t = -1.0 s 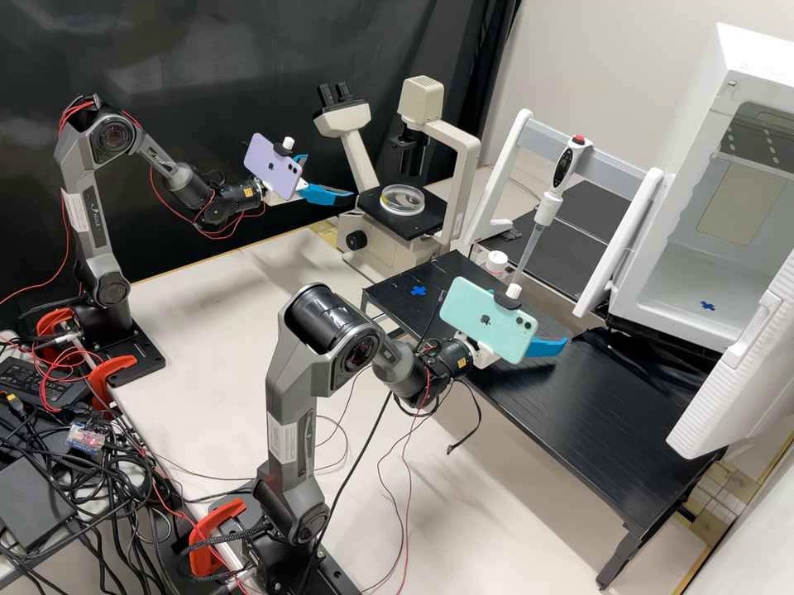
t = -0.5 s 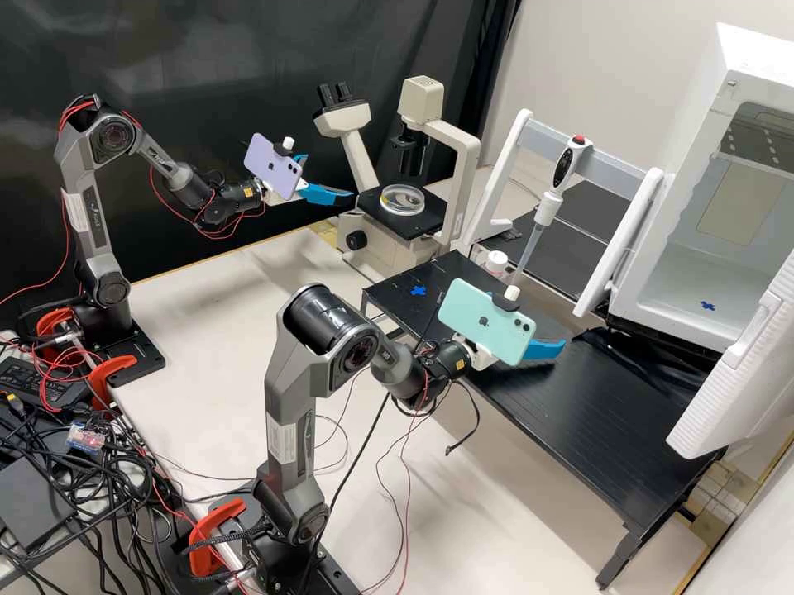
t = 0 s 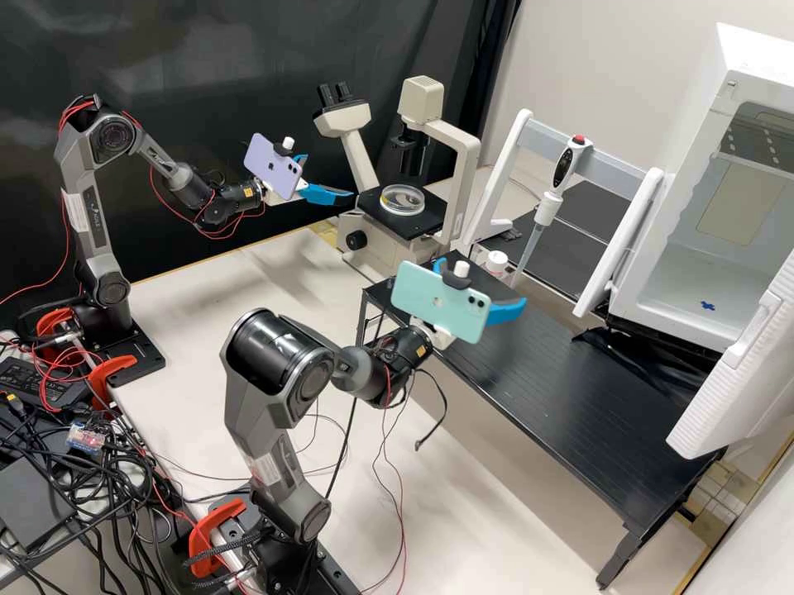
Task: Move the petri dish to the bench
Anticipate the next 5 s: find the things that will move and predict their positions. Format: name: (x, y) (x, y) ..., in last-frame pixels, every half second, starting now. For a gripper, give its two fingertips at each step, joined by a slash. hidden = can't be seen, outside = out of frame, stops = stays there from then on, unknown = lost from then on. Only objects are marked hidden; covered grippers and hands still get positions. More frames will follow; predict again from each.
clear round petri dish: (402, 200) (402, 200) (402, 200) (402, 200) (402, 200) (402, 200) (402, 200) (402, 200) (401, 202) (388, 208) (404, 240)
robot's right gripper: (526, 305)/(464, 270) (452, 214)/(386, 203) (426, 179)/(362, 174) (431, 179)/(372, 168) (445, 199)/(390, 184) (431, 210)/(393, 198) (431, 214)/(393, 202) (424, 219)/(385, 207) (422, 221)/(384, 208) (412, 213)/(370, 200) (431, 231)/(387, 218)

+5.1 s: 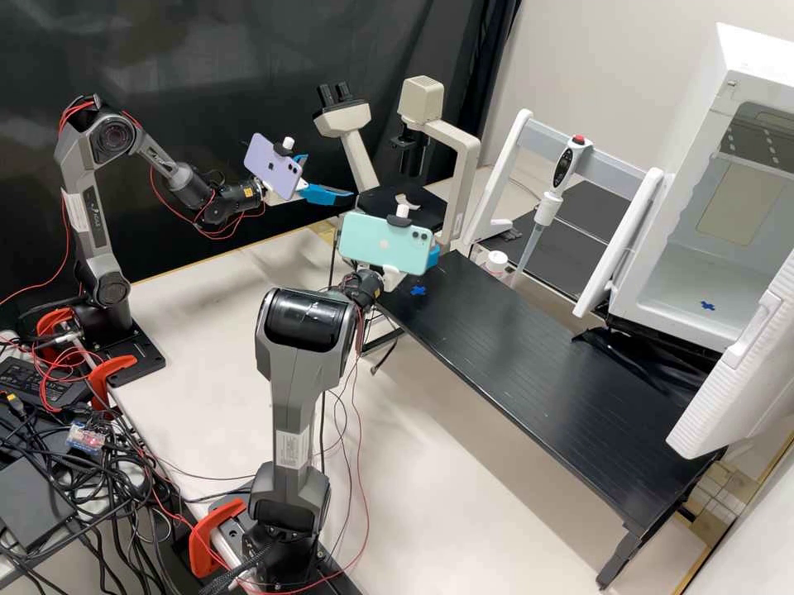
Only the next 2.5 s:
clear round petri dish: (407, 247) (418, 273) (421, 278) stops
robot's right gripper: (435, 244)/(391, 230) (446, 280)/(403, 265) (446, 285)/(403, 270) (453, 289)/(409, 274) (455, 295)/(395, 274) (456, 290)/(394, 268)

